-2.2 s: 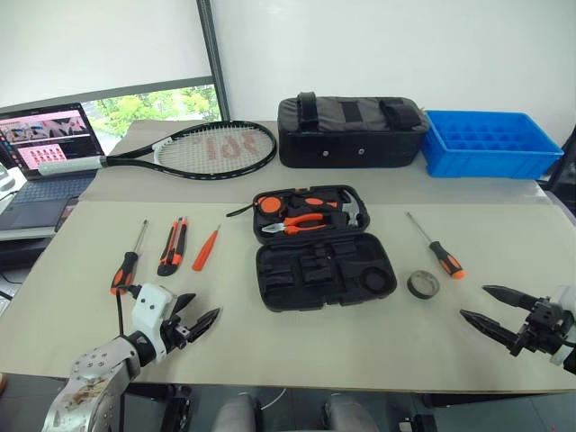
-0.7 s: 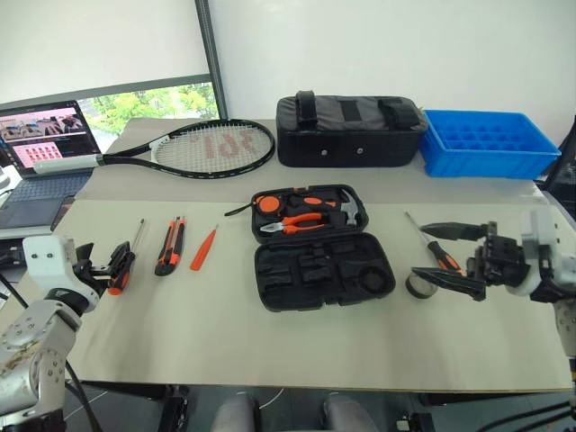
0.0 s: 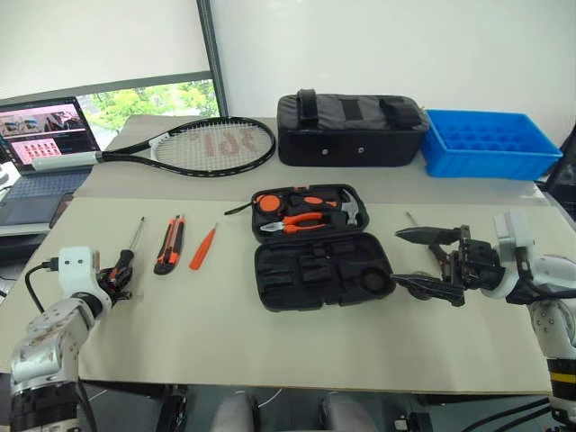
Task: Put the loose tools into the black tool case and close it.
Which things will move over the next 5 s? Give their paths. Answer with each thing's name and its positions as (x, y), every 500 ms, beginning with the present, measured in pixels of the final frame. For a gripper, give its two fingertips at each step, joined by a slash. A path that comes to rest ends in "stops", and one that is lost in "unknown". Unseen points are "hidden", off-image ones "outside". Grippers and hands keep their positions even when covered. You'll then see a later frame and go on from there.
black and orange screwdriver: (127, 262) (160, 204) (271, 227) (303, 242) (308, 247) (303, 245) (304, 245) (305, 246) (305, 247) (302, 246) (298, 245)
left gripper: (110, 269)/(128, 272) (165, 200)/(175, 208) (268, 223)/(271, 231) (294, 239)/(296, 247) (300, 234)/(301, 250) (306, 204)/(308, 238) (308, 236)/(310, 244) (309, 241)/(311, 247) (310, 242)/(311, 249) (293, 223)/(299, 233) (250, 210)/(261, 237)
right gripper: (395, 233)/(390, 276) (413, 235)/(406, 277) (457, 247)/(441, 285) (472, 256)/(451, 293) (476, 263)/(454, 299) (476, 263)/(452, 300) (473, 264)/(449, 301) (473, 264)/(449, 299) (474, 260)/(449, 293) (476, 250)/(447, 276) (465, 240)/(437, 256)

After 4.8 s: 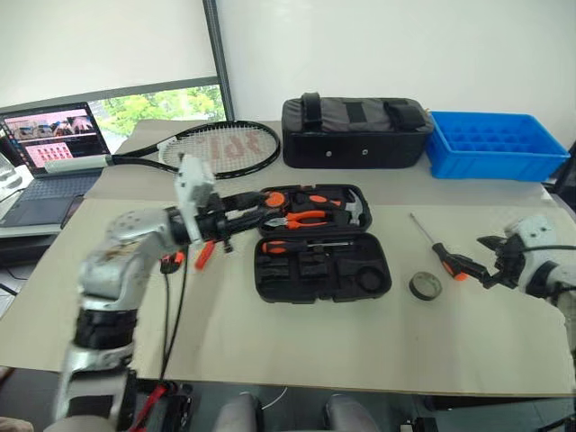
black and orange screwdriver: (442, 252) (427, 240) (409, 226) (342, 244) (328, 248) (326, 249) (325, 250) (323, 251) (324, 253) (327, 253) (331, 253)
left gripper: (268, 195)/(281, 211) (238, 222)/(246, 255) (219, 241)/(222, 285) (198, 247)/(207, 293) (199, 248)/(211, 293) (202, 247)/(212, 292) (202, 245)/(212, 290) (201, 246)/(212, 292) (198, 247)/(210, 292) (191, 243)/(213, 273) (189, 239)/(221, 247)
right gripper: (477, 239)/(444, 258) (445, 234)/(426, 248) (411, 224)/(407, 234) (347, 238)/(347, 251) (343, 226)/(346, 264) (336, 214)/(334, 237) (323, 240)/(322, 247) (321, 244)/(320, 250) (321, 245)/(320, 251) (334, 234)/(329, 248) (381, 214)/(372, 243)

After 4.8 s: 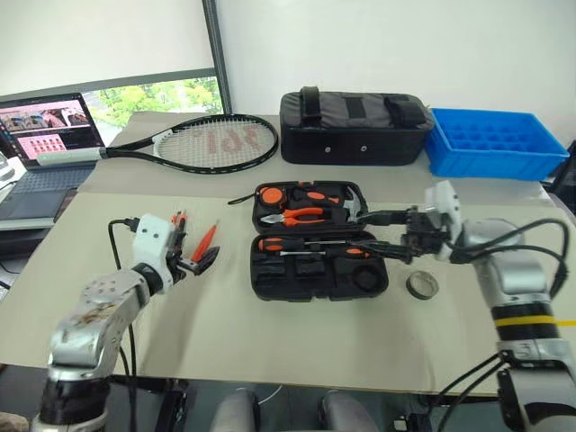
slim orange tester screwdriver: (204, 249) (204, 249) (208, 244) (239, 251) (270, 258) (290, 262) (293, 262) (293, 261) (292, 260) (288, 260) (286, 260)
left gripper: (184, 236)/(220, 247) (195, 244)/(224, 247) (203, 243)/(214, 245) (234, 249)/(242, 254) (266, 255)/(269, 263) (287, 258)/(287, 268) (293, 249)/(291, 272) (295, 248)/(295, 263) (297, 246)/(299, 254) (300, 253)/(301, 259) (252, 221)/(260, 227)
right gripper: (356, 219)/(347, 242) (419, 207)/(410, 244) (428, 217)/(421, 255) (437, 221)/(431, 260) (445, 226)/(441, 266) (450, 228)/(448, 269) (451, 228)/(448, 268) (451, 229)/(448, 270) (451, 230)/(448, 271) (451, 231)/(447, 272) (440, 224)/(438, 265)

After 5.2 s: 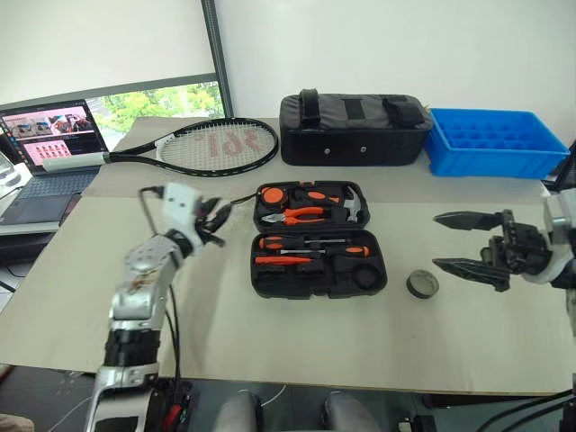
orange and black utility knife: hidden (174, 245) (176, 243) (238, 205) (313, 270) (305, 279) stops
left gripper: (220, 198)/(232, 204) (180, 222)/(200, 226) (168, 247)/(185, 247) (227, 207)/(240, 219) (298, 263)/(298, 282) (290, 268)/(290, 290) (303, 251)/(305, 283) (321, 248)/(325, 272) (325, 267)/(326, 274) (323, 265)/(323, 274) (314, 255)/(313, 279)
right gripper: (433, 219)/(432, 261) (423, 216)/(424, 257) (416, 213)/(418, 254) (419, 217)/(420, 258) (425, 228)/(426, 268) (430, 231)/(430, 274) (428, 229)/(428, 273) (428, 230)/(428, 274) (427, 237)/(427, 280) (423, 255)/(419, 296) (424, 277)/(419, 309)

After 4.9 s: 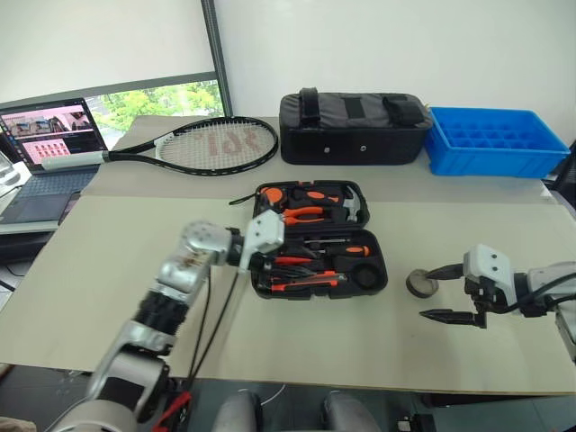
roll of black tape: (423, 284) (423, 284) (399, 256) (366, 273) (367, 274) (368, 275) (368, 275) (368, 275) (363, 275) stops
black tool case: (318, 241) (318, 241) (318, 241) (318, 241) (318, 241) (318, 241) (318, 241) (316, 240) (312, 239) (311, 236) (311, 230)
left gripper: (317, 257)/(317, 274) (302, 251)/(298, 299) (292, 249)/(288, 297) (276, 252)/(277, 299) (263, 249)/(267, 293) (266, 251)/(269, 294) (261, 235)/(269, 277) (246, 201)/(253, 212) (249, 201)/(252, 205) (252, 205)/(254, 210) (250, 196)/(252, 201)
right gripper: (425, 275)/(419, 313) (420, 284)/(418, 292) (398, 260)/(395, 267) (360, 268)/(362, 284) (364, 251)/(366, 291) (349, 265)/(349, 276) (351, 212)/(351, 217) (363, 201)/(363, 207) (361, 205)/(361, 211) (361, 205)/(361, 211) (366, 203)/(366, 209)

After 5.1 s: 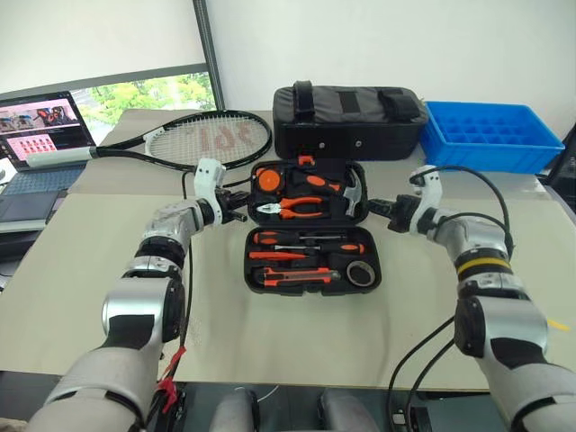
black tool case: (311, 229) (312, 226) (313, 247) (313, 254) (310, 229) (307, 229) stops
left gripper: (249, 193)/(252, 199) (243, 199)/(246, 204) (210, 201)/(228, 221) (231, 183)/(253, 215) (295, 194)/(308, 229) (303, 197)/(318, 232) stops
right gripper: (367, 203)/(367, 209) (378, 207)/(374, 213) (377, 280)/(377, 299) (359, 291)/(355, 315) (366, 243)/(354, 260) (346, 261)/(330, 274) (339, 253)/(324, 262) (336, 251)/(322, 259) stops

